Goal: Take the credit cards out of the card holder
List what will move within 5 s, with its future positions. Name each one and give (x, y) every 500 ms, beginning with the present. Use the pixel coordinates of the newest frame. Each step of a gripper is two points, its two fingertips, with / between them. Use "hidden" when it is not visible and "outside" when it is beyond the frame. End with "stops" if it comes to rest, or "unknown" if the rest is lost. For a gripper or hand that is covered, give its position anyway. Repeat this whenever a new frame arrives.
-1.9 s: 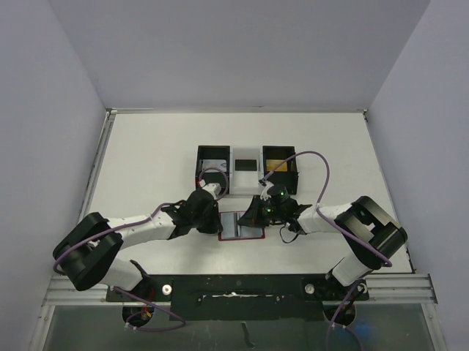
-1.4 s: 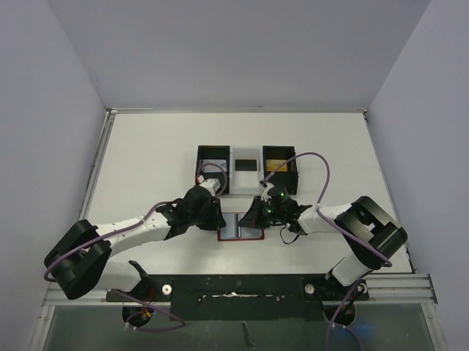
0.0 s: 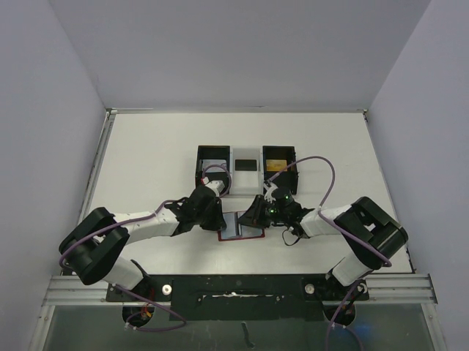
robot's right gripper: (237, 221)/(238, 222) (238, 223)/(238, 223) (241, 221)/(241, 221) (241, 221)/(241, 221) (240, 220)/(240, 220) (238, 223)/(238, 223) (236, 220)/(237, 221) (237, 220)/(237, 220) (241, 218)/(241, 218) (243, 218)/(243, 218) (244, 215)/(244, 215)

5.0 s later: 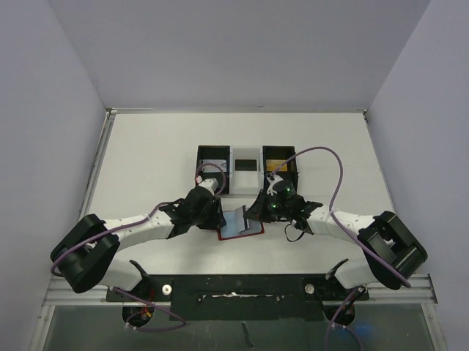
silver card with black stripe: (241, 219) (240, 220) (240, 221) (240, 217) (238, 218) (237, 213) (240, 195) (228, 179) hidden hidden hidden
robot's left gripper: (219, 223)/(225, 223) (219, 223)/(226, 224) (223, 223)/(224, 224) (218, 223)/(223, 223) (215, 217)/(223, 217) (195, 204)/(211, 203) (173, 179)/(191, 177) (153, 183)/(172, 179) (145, 182)/(165, 176) stops
robot's right gripper: (244, 216)/(244, 216) (244, 216)/(244, 216) (241, 218)/(241, 218) (243, 214)/(243, 214) (240, 216)/(240, 216) (241, 212)/(241, 212) (243, 195)/(243, 195) (232, 181)/(232, 181) (214, 168)/(214, 168) (211, 163)/(211, 163) (214, 161)/(214, 161)

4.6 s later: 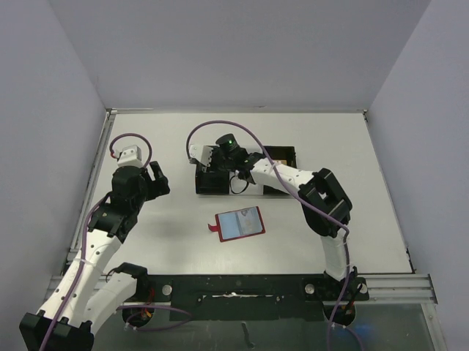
robot's left gripper: (146, 183)/(165, 179) (146, 184)/(166, 179) (146, 183)/(165, 179) (146, 184)/(166, 179) (146, 184)/(166, 179) (146, 183)/(166, 179) (145, 183)/(165, 179) (145, 183)/(165, 178) (144, 183)/(164, 178) (157, 182)/(176, 179) (212, 202)/(226, 204)
robot's right gripper: (211, 162)/(211, 162) (214, 161)/(214, 161) (213, 162)/(213, 160) (213, 166)/(214, 158) (206, 162)/(208, 160) (205, 167)/(205, 166) (208, 171)/(208, 170) (207, 170)/(209, 167) (203, 165)/(208, 161) (228, 172)/(237, 167) (254, 199)/(262, 198)

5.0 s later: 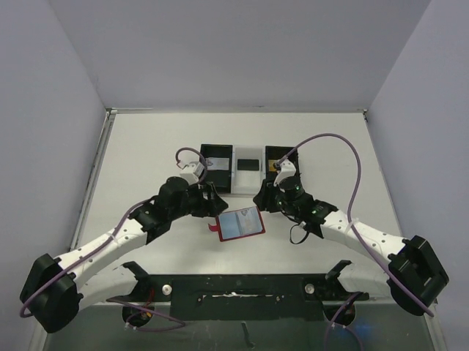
silver patterned card: (248, 222) (248, 222) (247, 222) (245, 222) (242, 224) (242, 224) (240, 224) (240, 224) stops
robot's left gripper: (213, 203)/(227, 204) (223, 210)/(234, 208) (232, 215)/(238, 213) (235, 220)/(238, 219) (236, 221)/(237, 221) (233, 223)/(236, 223) stops
robot's right gripper: (254, 199)/(262, 199) (251, 216)/(256, 216) (253, 221)/(256, 221) (251, 222)/(252, 222) (248, 225)/(249, 225) (246, 220)/(248, 220) (245, 221)/(247, 222) (244, 221)/(247, 222) (245, 222)/(249, 222) (242, 221)/(244, 222) (241, 222)/(243, 223)

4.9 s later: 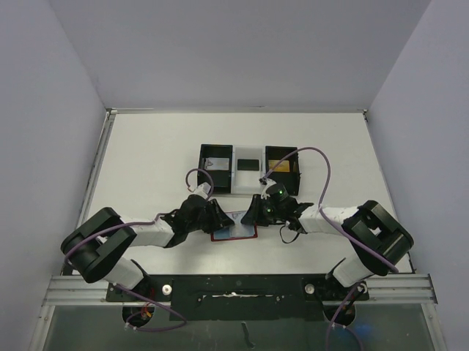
silver patterned card: (237, 224) (236, 224) (234, 224) (234, 224) (232, 224) (230, 224) (227, 222) (226, 214) (227, 206) (230, 203) (233, 201)
robot's left gripper: (229, 224)/(233, 223) (231, 224)/(231, 224) (227, 225)/(227, 225) (227, 225)/(230, 224) (229, 227)/(230, 227) (227, 225)/(227, 225) (223, 223)/(223, 223) (222, 214)/(222, 214) (221, 202)/(221, 202) (225, 203)/(225, 203) (229, 201)/(229, 201)
robot's right gripper: (241, 222)/(243, 222) (242, 222)/(244, 222) (239, 223)/(242, 223) (238, 224)/(240, 224) (237, 224)/(239, 224) (236, 221)/(242, 222) (238, 208)/(249, 208) (248, 204)/(261, 203) (245, 201)/(255, 198) (242, 202)/(247, 200) (238, 198)/(240, 197)

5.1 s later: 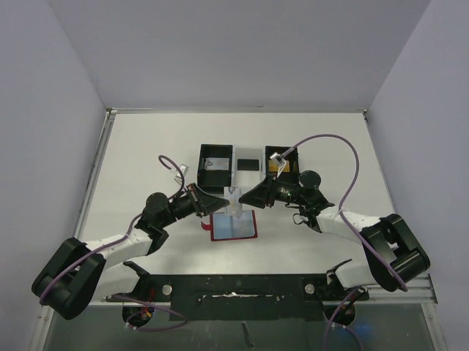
silver patterned card: (233, 201) (234, 200) (234, 199) (234, 198) (234, 191) (234, 181) (234, 172) (215, 164) hidden hidden hidden
robot's left gripper: (229, 201)/(229, 201) (230, 200)/(230, 200) (230, 199)/(230, 199) (229, 198)/(230, 198) (218, 193)/(224, 194) (184, 182)/(198, 178) (151, 180)/(169, 175) (138, 181)/(156, 175) stops
robot's right gripper: (238, 198)/(240, 197) (237, 196)/(237, 195) (237, 197)/(237, 197) (237, 197)/(237, 197) (238, 197)/(238, 197) (236, 186)/(236, 186) (235, 174)/(235, 174) (223, 165)/(223, 165) (218, 161)/(218, 161) (214, 161)/(214, 161) (211, 157)/(211, 157)

